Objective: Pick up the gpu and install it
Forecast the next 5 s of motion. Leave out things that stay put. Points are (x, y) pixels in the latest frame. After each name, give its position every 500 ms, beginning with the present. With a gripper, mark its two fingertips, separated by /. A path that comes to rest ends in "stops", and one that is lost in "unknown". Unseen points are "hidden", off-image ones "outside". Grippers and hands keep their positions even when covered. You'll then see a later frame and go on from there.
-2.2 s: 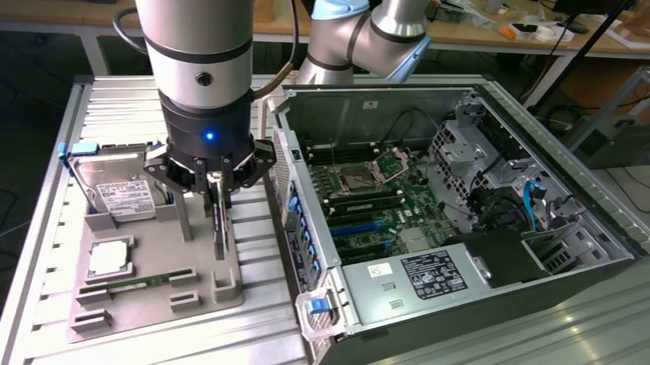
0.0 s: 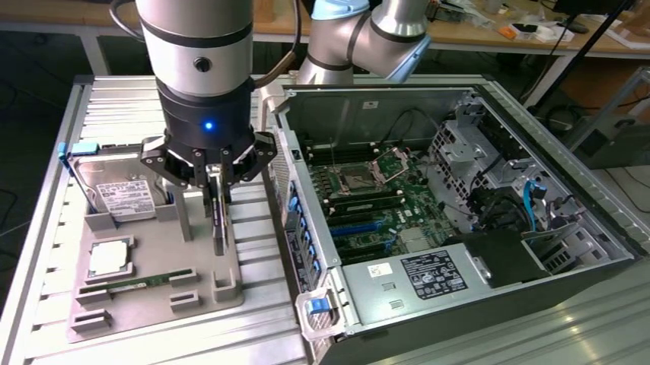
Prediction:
graphics card: (218, 212) (218, 210) (218, 209) (217, 207) (217, 205) (217, 203) (217, 202) stops
gripper: (225, 197)/(211, 198) (225, 195)/(211, 197) (225, 194)/(210, 196) (225, 193)/(210, 194) (225, 190)/(210, 192) (225, 188)/(210, 190) (224, 187)/(209, 188) (224, 185)/(209, 187) stops

